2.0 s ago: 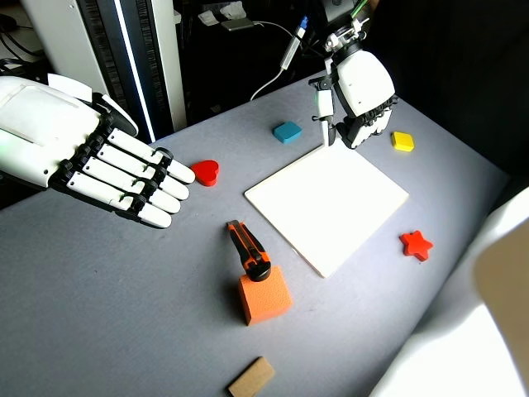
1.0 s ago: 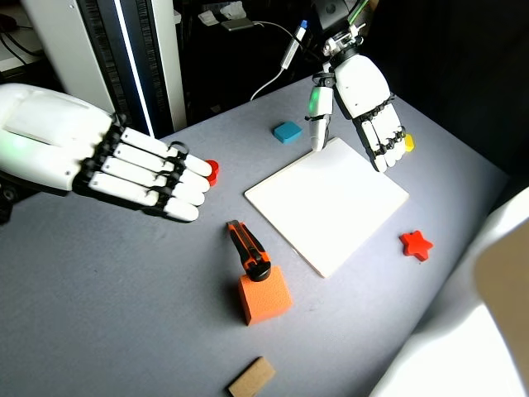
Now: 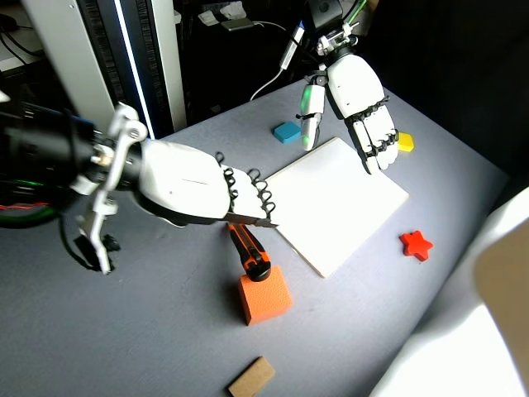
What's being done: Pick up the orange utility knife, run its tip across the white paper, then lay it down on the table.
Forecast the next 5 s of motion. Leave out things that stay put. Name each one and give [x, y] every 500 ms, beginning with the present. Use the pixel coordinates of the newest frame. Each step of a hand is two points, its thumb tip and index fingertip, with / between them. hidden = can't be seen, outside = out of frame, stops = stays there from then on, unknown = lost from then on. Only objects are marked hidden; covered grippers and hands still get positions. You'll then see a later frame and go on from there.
orange and black utility knife: [249, 251] [249, 251] [249, 251] [249, 251] [254, 248] [258, 243] [250, 239] hidden hidden hidden hidden
orange foam cube: [264, 295] [264, 295] [264, 295] [264, 295] [265, 296] [261, 298] [248, 300] [242, 300] stops
left robot hand: [203, 215]/[267, 189] [216, 234]/[278, 210] [229, 253]/[289, 231] [241, 261]/[298, 237] [250, 256]/[288, 238] [259, 252]/[278, 237] [253, 262]/[269, 239] [277, 254]/[281, 231] [319, 233]/[308, 216] [348, 217]/[326, 205] [352, 211]/[328, 200]
right robot hand: [308, 150]/[372, 173] [306, 151]/[371, 174] [305, 152]/[369, 175] [306, 152]/[369, 175] [306, 152]/[370, 175] [307, 152]/[371, 175] [310, 153]/[372, 175] [325, 155]/[387, 175] [348, 160]/[409, 174] [366, 162]/[427, 173] [372, 163]/[432, 172]

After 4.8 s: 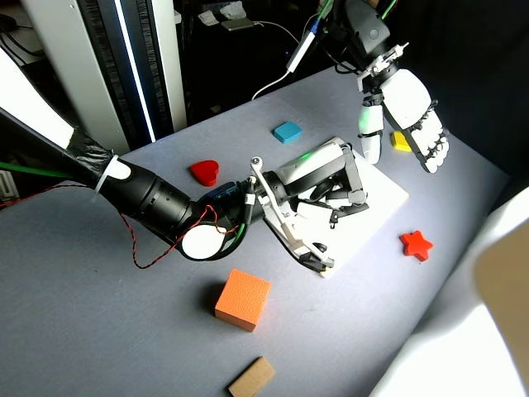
orange and black utility knife: hidden hidden hidden hidden hidden hidden [268, 220] [256, 220] [243, 220] [229, 222] [226, 226]
orange foam cube: [242, 300] [242, 300] [242, 300] [242, 300] [239, 303] [231, 308] [226, 312] stops
left robot hand: [354, 213]/[330, 202] [348, 208]/[325, 198] [345, 206]/[322, 196] [339, 207]/[316, 197] [327, 216]/[304, 206] [311, 238]/[286, 225] [292, 251]/[272, 234] [268, 248]/[265, 224] [244, 247]/[256, 217] [226, 248]/[238, 218] [224, 249]/[235, 219]
right robot hand: [372, 163]/[431, 172] [373, 163]/[432, 171] [372, 163]/[431, 172] [370, 163]/[429, 172] [370, 163]/[428, 172] [369, 162]/[426, 172] [355, 162]/[412, 176] [322, 163]/[379, 186] [293, 162]/[349, 194] [281, 160]/[338, 194] [285, 161]/[342, 194]

